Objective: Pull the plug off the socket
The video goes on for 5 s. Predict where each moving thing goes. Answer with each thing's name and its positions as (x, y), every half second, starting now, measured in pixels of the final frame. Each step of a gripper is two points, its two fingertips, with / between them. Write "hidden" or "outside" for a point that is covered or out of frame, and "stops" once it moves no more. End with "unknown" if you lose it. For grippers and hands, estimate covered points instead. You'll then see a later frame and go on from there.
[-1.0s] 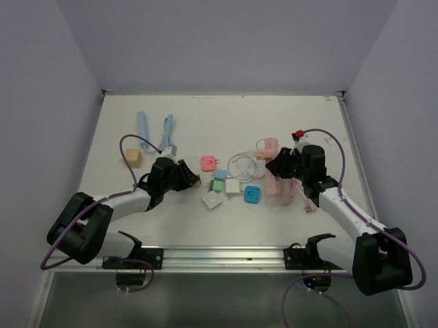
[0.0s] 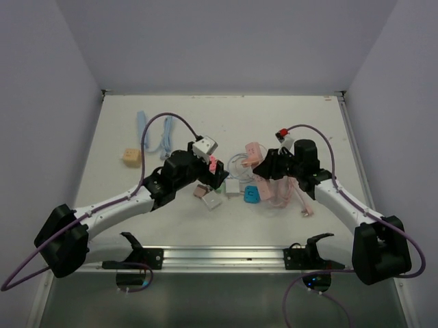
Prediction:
pink power strip: (259, 171) (257, 172) (256, 174) (254, 176) (256, 177) (259, 178) (269, 169) (288, 154) (301, 145) (300, 152) (293, 157)
salmon plug with thin cable: (250, 161) hidden hidden hidden hidden hidden hidden hidden hidden (196, 182) (196, 182)
robot's left gripper: (210, 159)/(228, 172) (234, 156)/(247, 176) (242, 159)/(250, 172) (244, 165)/(247, 171) (236, 166)/(240, 172) (231, 164)/(235, 170) (211, 143)/(217, 146) (196, 163)/(202, 166) (191, 180)/(198, 182) (190, 181)/(197, 181) (190, 185)/(204, 183)
robot's right gripper: (254, 170)/(258, 169) (249, 175)/(253, 174) (248, 176)/(253, 174) (248, 176)/(252, 174) (242, 176)/(246, 175) (253, 177)/(258, 177) (254, 173)/(259, 172) (282, 149)/(288, 150) (298, 142)/(303, 144) (296, 149)/(300, 152) (297, 150)/(307, 158)

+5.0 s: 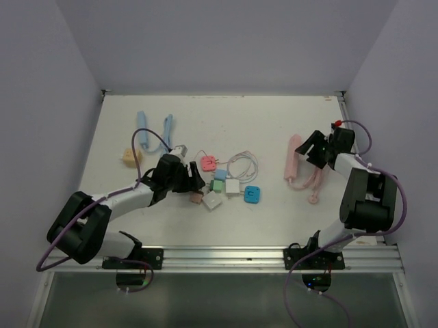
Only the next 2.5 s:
robot's left gripper: (189, 185)/(204, 183) (185, 180)/(204, 178) (159, 150)/(184, 148) (91, 128)/(123, 121) (46, 146)/(79, 132) (39, 155)/(71, 139)
robot's right gripper: (297, 150)/(308, 158) (307, 131)/(325, 143) (322, 114)/(344, 125) (337, 116)/(369, 121) (348, 139)/(385, 143) (341, 140)/(377, 143)

